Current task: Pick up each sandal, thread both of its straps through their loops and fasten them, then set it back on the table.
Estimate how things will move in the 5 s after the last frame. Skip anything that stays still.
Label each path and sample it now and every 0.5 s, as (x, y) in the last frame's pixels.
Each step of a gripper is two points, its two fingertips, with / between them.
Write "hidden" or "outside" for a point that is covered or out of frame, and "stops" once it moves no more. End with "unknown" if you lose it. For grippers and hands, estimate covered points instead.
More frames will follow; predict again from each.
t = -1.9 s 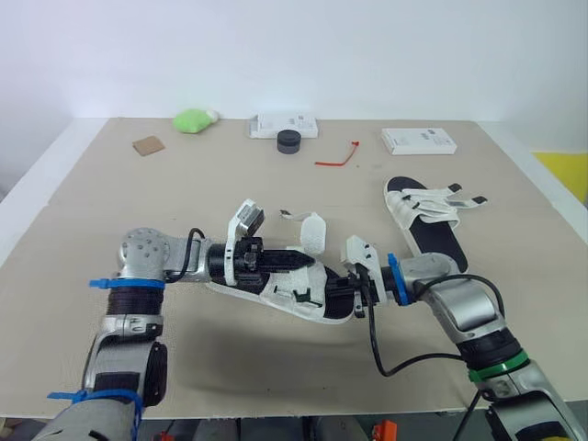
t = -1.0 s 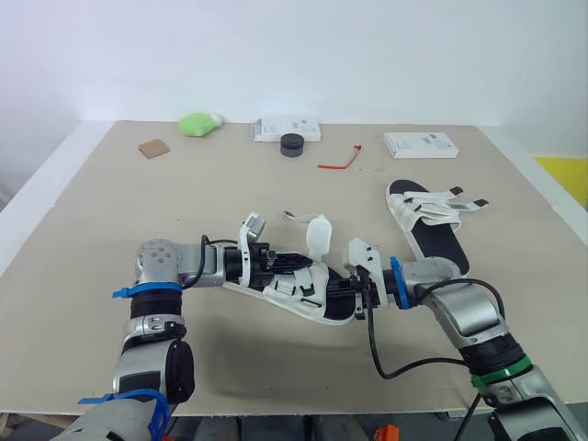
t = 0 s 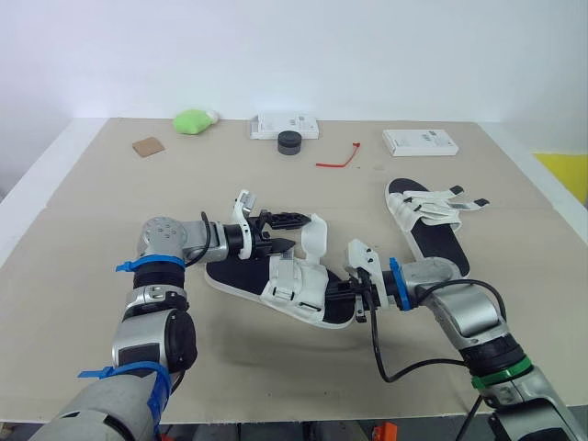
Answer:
left gripper: (311, 220)/(296, 243) (309, 209)/(295, 232) (313, 207)/(300, 230) (324, 193)/(314, 213) (328, 185)/(322, 196) (329, 192)/(327, 195) (318, 258)/(316, 261) (308, 306)/(303, 318) (296, 297)/(283, 341) (277, 342)/(277, 365) (315, 336)/(311, 339)

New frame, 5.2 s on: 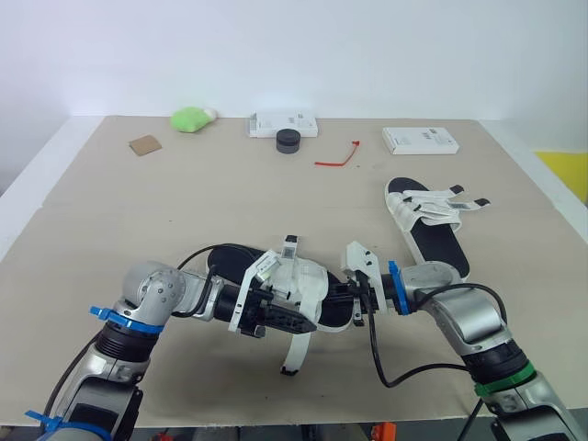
left gripper: (317, 327)/(313, 330) (291, 301)/(288, 304) (325, 250)/(323, 252) (322, 256)/(321, 258) (320, 262)/(318, 265) (310, 278)/(309, 281) (314, 275)/(313, 277) (323, 265)/(321, 268) (332, 255)/(330, 258) (330, 255)/(328, 258) (322, 261)/(320, 263)

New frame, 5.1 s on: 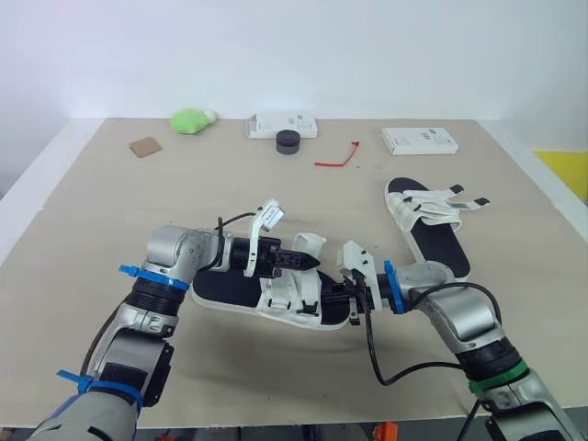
left gripper: (321, 263)/(319, 265) (319, 273)/(317, 275) (324, 272)/(322, 274) (329, 271)/(327, 273) (334, 270)/(333, 273) (330, 270)/(328, 273) (326, 278)/(324, 281) (333, 266)/(331, 269) (314, 279)/(312, 282) (332, 263)/(317, 251) (328, 257)/(320, 255)

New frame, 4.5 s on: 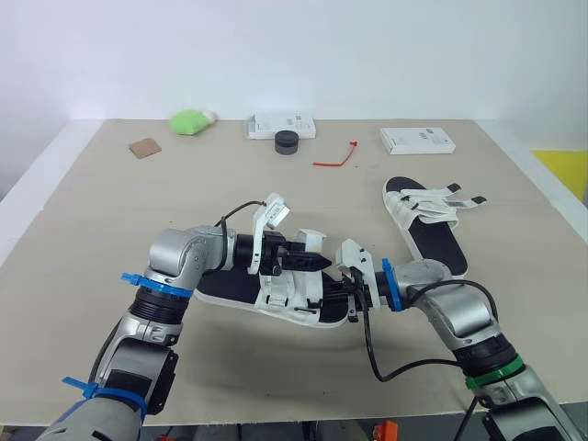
left gripper: (332, 263)/(317, 251) (328, 257)/(320, 255) (314, 258)/(311, 260) (307, 256)/(304, 259) (303, 260)/(300, 263) (321, 263)/(318, 265) (321, 272)/(319, 274) (325, 285)/(322, 286) (326, 287)/(323, 289) stops

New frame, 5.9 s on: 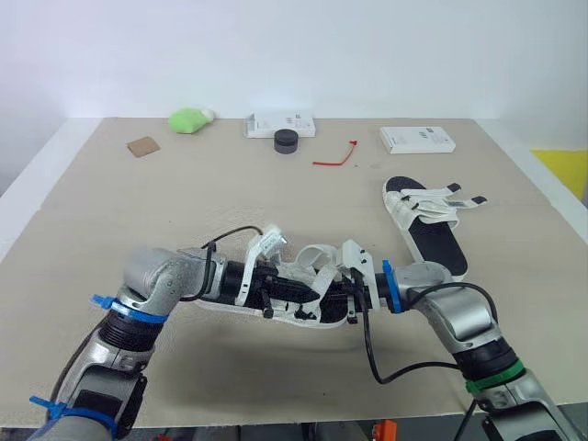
left gripper: (321, 296)/(318, 298) (319, 302)/(316, 304) (322, 296)/(320, 298) (325, 284)/(323, 286) (326, 275)/(324, 277) (327, 266)/(324, 268) (327, 294)/(320, 296) (335, 290)/(328, 291) (336, 281)/(331, 282) (338, 271)/(334, 273) (330, 276)/(328, 278)

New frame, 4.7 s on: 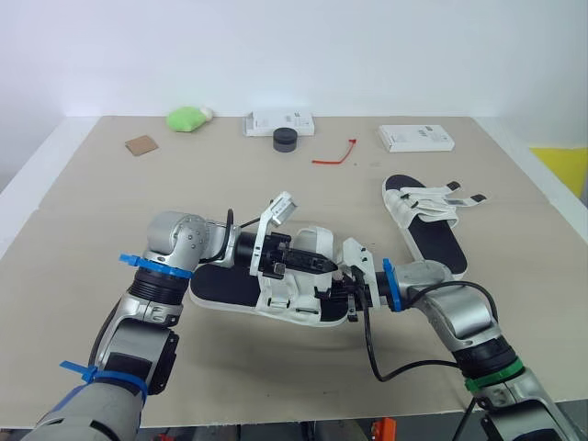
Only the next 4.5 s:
left gripper: (338, 267)/(335, 269) (326, 281)/(323, 283) (321, 288)/(319, 290) (321, 304)/(318, 306) (320, 314)/(316, 307) (318, 315)/(314, 300) (322, 288)/(316, 285) (326, 286)/(320, 289) (322, 299)/(320, 301) (334, 292)/(331, 294)

